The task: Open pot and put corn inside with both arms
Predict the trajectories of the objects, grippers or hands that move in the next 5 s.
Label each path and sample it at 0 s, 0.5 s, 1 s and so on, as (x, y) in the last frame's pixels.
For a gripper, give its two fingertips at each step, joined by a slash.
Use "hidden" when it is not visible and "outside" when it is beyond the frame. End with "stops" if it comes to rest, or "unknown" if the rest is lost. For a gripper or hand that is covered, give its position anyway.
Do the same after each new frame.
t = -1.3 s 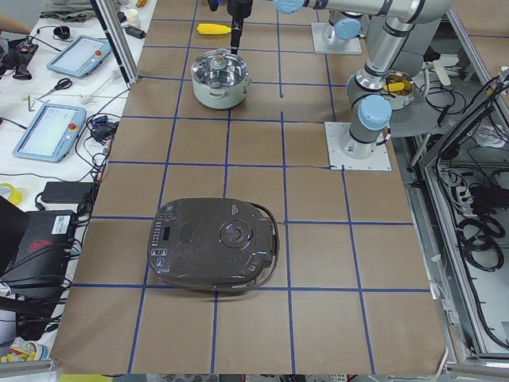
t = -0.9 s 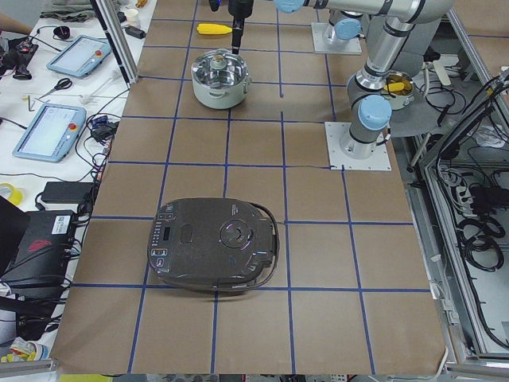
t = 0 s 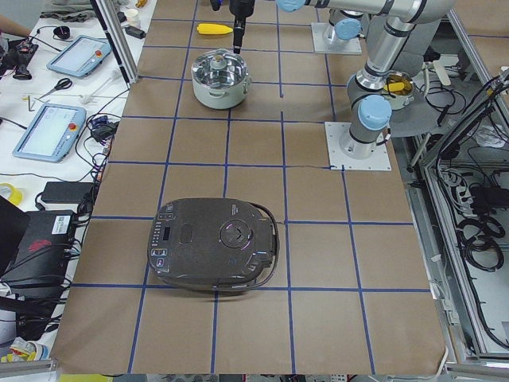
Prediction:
glass pot lid: (219, 67) (219, 67) (219, 67) (219, 67) (219, 67) (219, 67) (219, 67) (219, 67) (218, 68) (213, 74) (209, 80)
right gripper: (237, 54)/(237, 49) (235, 53)/(235, 48) (233, 52)/(233, 47) (230, 52)/(231, 47) (226, 57)/(227, 51) (222, 61)/(222, 55) (219, 65)/(219, 58) (219, 66)/(219, 59) (218, 67)/(218, 61) (213, 73)/(213, 67) (208, 79)/(208, 73)

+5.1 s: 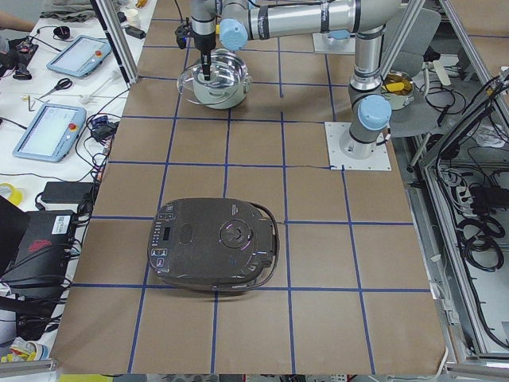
glass pot lid: (208, 81) (205, 108) (210, 144) (216, 159) (219, 162) stops
yellow corn cob: (213, 29) (213, 25) (206, 20) (208, 32) (217, 53) (219, 64) (219, 70) (218, 75) stops
right gripper: (207, 80)/(208, 74) (202, 107)/(203, 100) (207, 143)/(208, 136) (213, 160)/(214, 152) (217, 163)/(217, 155) (216, 151)/(217, 143) (214, 131)/(215, 122) (212, 111)/(213, 102) (219, 87)/(220, 80) (228, 63)/(229, 57) (232, 49)/(233, 44)
left gripper: (213, 32)/(213, 27) (212, 28)/(212, 23) (205, 24)/(206, 18) (207, 38)/(208, 31) (216, 59)/(217, 52) outside outside outside outside outside outside

